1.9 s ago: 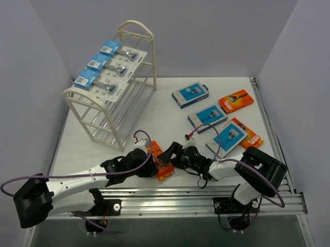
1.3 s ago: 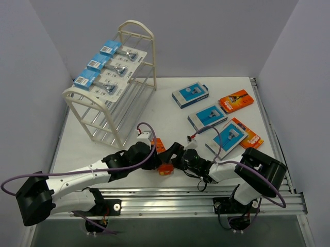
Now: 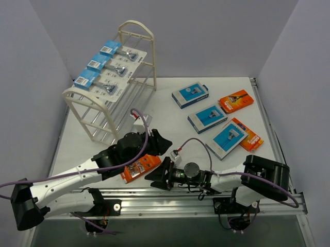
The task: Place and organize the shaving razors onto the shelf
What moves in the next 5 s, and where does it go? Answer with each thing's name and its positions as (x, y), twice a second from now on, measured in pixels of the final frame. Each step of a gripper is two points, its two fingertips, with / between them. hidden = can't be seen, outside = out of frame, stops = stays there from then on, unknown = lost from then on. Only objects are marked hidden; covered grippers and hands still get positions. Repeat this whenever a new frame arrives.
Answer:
orange razor box: (141, 167) (139, 165) (139, 164) (138, 163) (137, 162) (137, 162) (138, 162) stops
robot's left gripper: (165, 141)/(172, 142) (137, 157)/(146, 155) (126, 159)/(135, 155) (120, 161)/(130, 156) (121, 162)/(131, 157) (122, 163)/(131, 158) (130, 164)/(140, 161) (123, 161)/(134, 158) (120, 157)/(132, 154) (118, 157)/(134, 153) (120, 159)/(136, 155)
robot's right gripper: (146, 179)/(150, 185) (148, 167)/(157, 171) (149, 163)/(160, 167) (147, 156)/(158, 160) (143, 147)/(153, 150) (145, 142)/(155, 146) (154, 150)/(164, 153) (161, 160)/(171, 163) (162, 159)/(172, 163) stops

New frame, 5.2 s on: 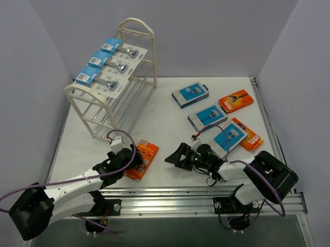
orange razor box: (141, 161) (154, 156) (162, 152) (163, 150) (164, 149) (167, 147) (170, 146) (174, 144) stops
robot's left gripper: (126, 160)/(141, 155) (142, 163)/(157, 160) (161, 158)/(175, 156) (159, 149)/(174, 148) (144, 141)/(160, 140) (144, 142)/(156, 141) (153, 142)/(155, 142) (155, 143)/(156, 143) (155, 145)/(155, 145) (154, 147)/(154, 147) (153, 148)/(153, 148)
robot's right gripper: (166, 160)/(174, 165) (167, 167)/(176, 171) (174, 168)/(183, 173) (179, 163)/(188, 169) (177, 160)/(185, 166) (177, 159)/(186, 166) (178, 159)/(186, 165) (184, 158)/(193, 165) (187, 152)/(197, 159) (185, 148)/(194, 154) (183, 146)/(191, 152)

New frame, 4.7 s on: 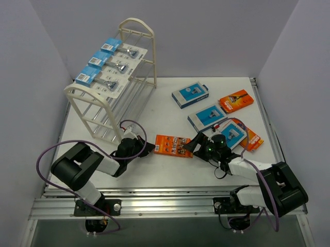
orange razor box: (174, 146) (173, 145) (172, 144) (171, 143) (171, 142) (171, 146) (167, 148) (164, 150) (164, 145) (164, 140) (166, 133)
robot's left gripper: (154, 147)/(154, 147) (153, 148)/(153, 148) (153, 148)/(153, 148) (153, 148)/(153, 148) (153, 148)/(153, 148) (152, 147)/(152, 147) (149, 152)/(154, 150) (147, 162)/(161, 163) (146, 159)/(160, 160) (149, 157)/(163, 158) (151, 159)/(164, 160)
robot's right gripper: (184, 147)/(192, 153) (182, 146)/(191, 151) (182, 145)/(189, 149) (181, 143)/(186, 145) (182, 144)/(186, 146) (181, 151)/(185, 153) (180, 153)/(183, 155) (177, 152)/(180, 153) (174, 149)/(177, 150) (161, 156)/(164, 157) (163, 150)/(165, 150)

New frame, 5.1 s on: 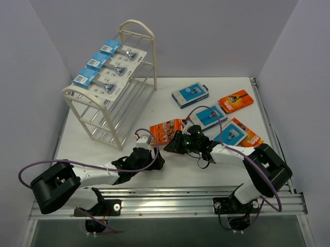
orange razor box: (167, 132) (166, 135) (161, 142) (157, 150) (153, 160) (155, 162) (152, 163) (145, 150) (137, 135) (144, 130) (151, 140)
robot's left gripper: (151, 160)/(164, 161) (155, 157)/(168, 162) (139, 145)/(151, 157) (135, 148)/(147, 164) (131, 146)/(142, 164) (143, 157)/(151, 174) (145, 168)/(147, 173) (131, 149)/(136, 153) (127, 140)/(132, 144) (133, 136)/(138, 140) (142, 141)/(145, 145)
robot's right gripper: (164, 149)/(165, 150) (170, 154)/(172, 153) (171, 161)/(171, 160) (166, 173)/(167, 172) (164, 179)/(165, 177) (167, 182)/(166, 180) (164, 180)/(164, 173) (162, 172)/(168, 160) (164, 128)/(172, 128) (167, 109)/(174, 116) (166, 118)/(175, 125)

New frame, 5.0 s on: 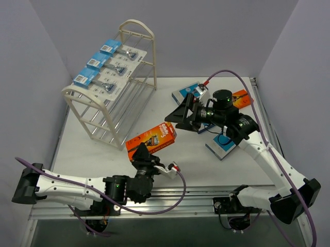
orange razor box: (151, 142) (153, 142) (152, 144) (156, 132) (161, 118) (165, 101) (161, 77) (150, 73) (140, 72) (136, 73) (137, 71)
robot's left gripper: (143, 143)/(145, 146) (144, 143)/(147, 146) (144, 147)/(146, 150) (140, 145)/(147, 153) (117, 136)/(137, 147) (93, 126)/(117, 134) (88, 117)/(114, 124) (101, 103)/(125, 110) (91, 102)/(115, 106) (90, 113)/(114, 117) (92, 113)/(115, 117)
robot's right gripper: (165, 120)/(174, 126) (161, 136)/(168, 139) (164, 138)/(165, 139) (164, 135)/(165, 136) (178, 116)/(179, 118) (177, 97)/(178, 98) (172, 75)/(173, 76) (160, 71)/(161, 73) (147, 70)/(148, 71) (144, 71)/(145, 73) (144, 68)/(145, 70)

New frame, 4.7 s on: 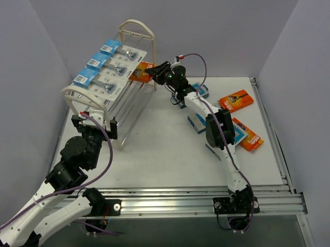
robot's left gripper: (91, 113)/(114, 117) (94, 113)/(116, 117) (95, 113)/(118, 118) (96, 113)/(119, 118) (97, 113)/(119, 118) (97, 113)/(120, 118) (97, 113)/(120, 118) (97, 113)/(119, 118) (93, 114)/(116, 119) (100, 114)/(122, 120) (101, 114)/(123, 121)
robot's right gripper: (145, 70)/(146, 71) (144, 69)/(145, 70) (143, 67)/(144, 70) (141, 62)/(145, 70) (140, 62)/(147, 71) (145, 71)/(153, 80) (150, 70)/(158, 79) (166, 73)/(175, 82) (213, 85)/(225, 94) (221, 101)/(232, 104) (221, 106)/(232, 108)

